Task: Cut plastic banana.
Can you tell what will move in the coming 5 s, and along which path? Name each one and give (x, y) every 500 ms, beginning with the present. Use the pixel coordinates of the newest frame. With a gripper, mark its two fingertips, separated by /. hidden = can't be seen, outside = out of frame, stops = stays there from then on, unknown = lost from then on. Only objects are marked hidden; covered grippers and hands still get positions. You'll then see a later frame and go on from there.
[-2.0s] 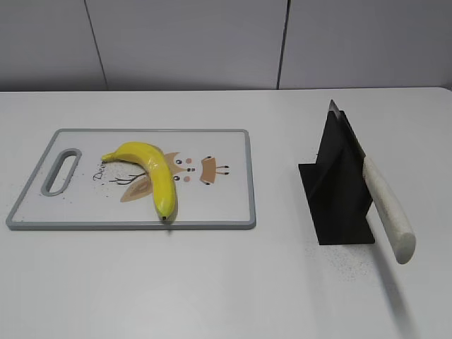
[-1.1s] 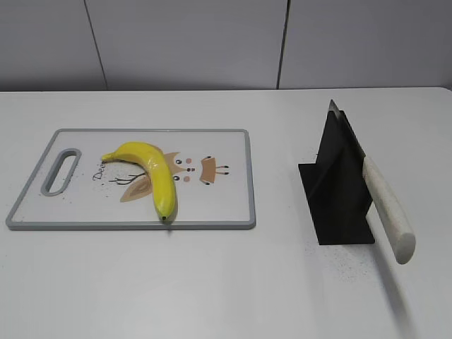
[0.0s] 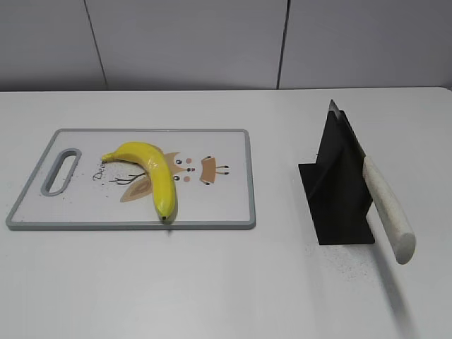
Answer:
knife with white handle: (371, 177) (371, 177) (371, 177) (371, 177) (371, 176) (371, 176) (375, 162) (383, 121) (387, 63) (337, 47) (266, 59)
robot's right gripper: outside outside outside (385, 236)/(435, 235) (362, 221)/(406, 221) (355, 234)/(384, 234) (364, 221)/(379, 221) (387, 173)/(404, 173) (392, 95)/(408, 92) (364, 73)/(373, 65) (302, 78)/(305, 70)

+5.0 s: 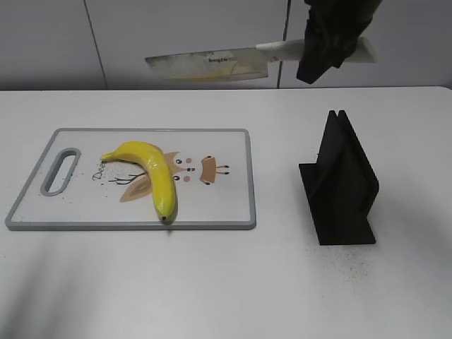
knife with white handle: (260, 60) (221, 85) (189, 104) (183, 105) (178, 109) (175, 113) (180, 126) (194, 150) (194, 150) (194, 146) (200, 114)
robot's left gripper: outside (47, 31)/(56, 73) (100, 88)/(102, 119) (113, 113)/(114, 141) (118, 119)/(120, 134) (122, 131)/(122, 132) (127, 139)/(127, 140) (147, 162)/(148, 164) (148, 163)/(149, 164) (148, 159)/(148, 160) (142, 125)/(144, 134)
robot's right gripper: (298, 78)/(301, 70) (259, 89)/(258, 81) (233, 110)/(233, 103) (225, 110)/(225, 103) (217, 108)/(217, 100) (218, 108)/(218, 101) (224, 122)/(224, 115) (244, 170)/(243, 163) (243, 169)/(243, 163) (242, 160)/(242, 154) (239, 118)/(239, 112)

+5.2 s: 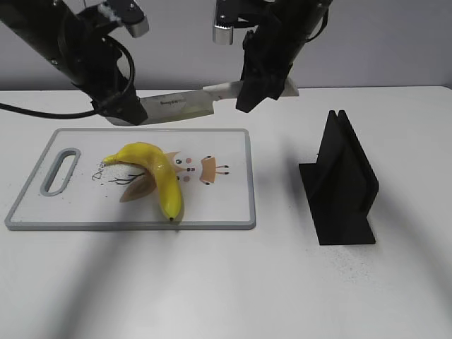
knife with white handle: (202, 101) (233, 77) (294, 30) (350, 44) (390, 96) (401, 126) (397, 147) (386, 153) (375, 160) (367, 166) (367, 166)
robot's left gripper: (135, 97)/(147, 127) (31, 66)/(71, 86) outside outside outside stops
robot's right gripper: (239, 109)/(239, 102) (259, 87)/(263, 81) (298, 29)/(310, 27) (354, 70)/(368, 69) (400, 122)/(416, 123) (414, 152)/(430, 154) (410, 164)/(425, 165) (391, 173)/(405, 175) (369, 189)/(382, 190) (350, 183)/(402, 185) (415, 155)/outside

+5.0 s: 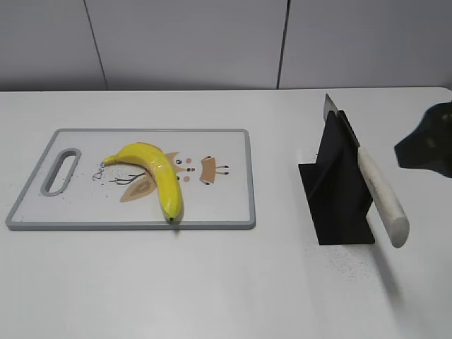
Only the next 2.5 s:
robot's right gripper: (405, 155)/outside outside outside outside stops

